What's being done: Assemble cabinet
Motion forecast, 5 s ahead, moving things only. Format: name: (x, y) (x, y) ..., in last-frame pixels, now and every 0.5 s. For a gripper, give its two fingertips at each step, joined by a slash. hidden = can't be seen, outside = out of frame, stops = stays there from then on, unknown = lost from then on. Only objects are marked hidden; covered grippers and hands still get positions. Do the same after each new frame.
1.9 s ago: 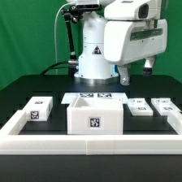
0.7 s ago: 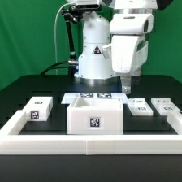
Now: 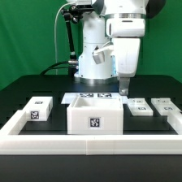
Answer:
white cabinet body: (95, 115) (95, 115) (95, 115) (95, 115) (95, 115) (95, 115) (97, 114) (96, 114) (100, 115) (108, 118) (120, 120)
gripper: (122, 95)/(120, 88) (119, 96)/(118, 89) (110, 98)/(111, 90) (110, 100)/(110, 91) (109, 110)/(110, 100) (109, 112)/(110, 104) (108, 108)/(109, 107) (109, 108)/(109, 107) (110, 108)/(110, 108) (119, 112)/(119, 111) (124, 113)/(123, 112)

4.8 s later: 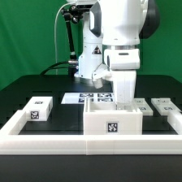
white cabinet body: (113, 119) (132, 122) (152, 123) stops
gripper: (119, 112)/(119, 111) (137, 115)/(136, 115) (157, 117)/(156, 116) (157, 118)/(156, 115) (159, 122)/(154, 112) (159, 122)/(153, 111) (160, 101)/(155, 93) (160, 97)/(156, 90) (165, 97)/(161, 89) (172, 100)/(166, 92) (169, 106)/(164, 97)

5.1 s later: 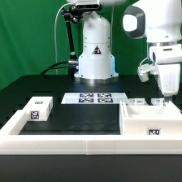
white cabinet door: (166, 107) (167, 107) (168, 107) (168, 106) (163, 99) (158, 98) (154, 97) stops
gripper: (168, 106)/(164, 97) (166, 108)/(163, 101) (164, 105)/(164, 104) (164, 105)/(164, 104) (160, 97)/(160, 96) (151, 95)/(150, 94) (150, 95)/(150, 94) (149, 94)/(149, 93) (151, 94)/(151, 93) (151, 94)/(151, 93) (149, 94)/(149, 93)

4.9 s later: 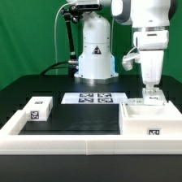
white cabinet door: (154, 97) (152, 97) (152, 97) (151, 97) (149, 97) (147, 97) (147, 97) (148, 96) (149, 98) (151, 100) (153, 101)
gripper: (150, 94)/(150, 93) (149, 94)/(149, 93) (149, 94)/(149, 93) (147, 93)/(147, 92) (147, 93)/(146, 93) (143, 94)/(142, 94) (144, 94)/(143, 93) (144, 93)/(144, 92) (145, 95)/(144, 94) (146, 97)/(146, 96) (147, 98)/(146, 97)

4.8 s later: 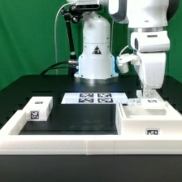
white cabinet body: (149, 124) (150, 124) (151, 124) (153, 124) (154, 124) stops
white cabinet door: (151, 100) (155, 104) (158, 106) (162, 109) (164, 112) stops
gripper: (146, 97)/(146, 96) (151, 102)/(151, 101) (152, 102)/(151, 101) (157, 107)/(156, 106) (159, 110)/(158, 109) (159, 110)/(158, 109) (161, 114)/(156, 106) (163, 117)/(154, 104) (162, 105)/(153, 93) (152, 90)/(146, 80) (151, 91)/(146, 81)

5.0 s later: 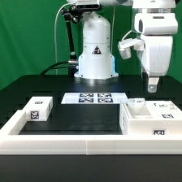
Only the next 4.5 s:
white cabinet door: (140, 107) (140, 107) (140, 107) (140, 107) (140, 107) (140, 107) (140, 107) (140, 107) (138, 102) (135, 96)
gripper: (151, 91)/(146, 81) (148, 91)/(143, 81) (144, 93)/(141, 83) (142, 96)/(140, 87) (142, 104)/(139, 94) (141, 108)/(139, 97) (141, 106)/(139, 100) (140, 104)/(140, 103) (139, 101)/(139, 100) (136, 90)/(136, 89)

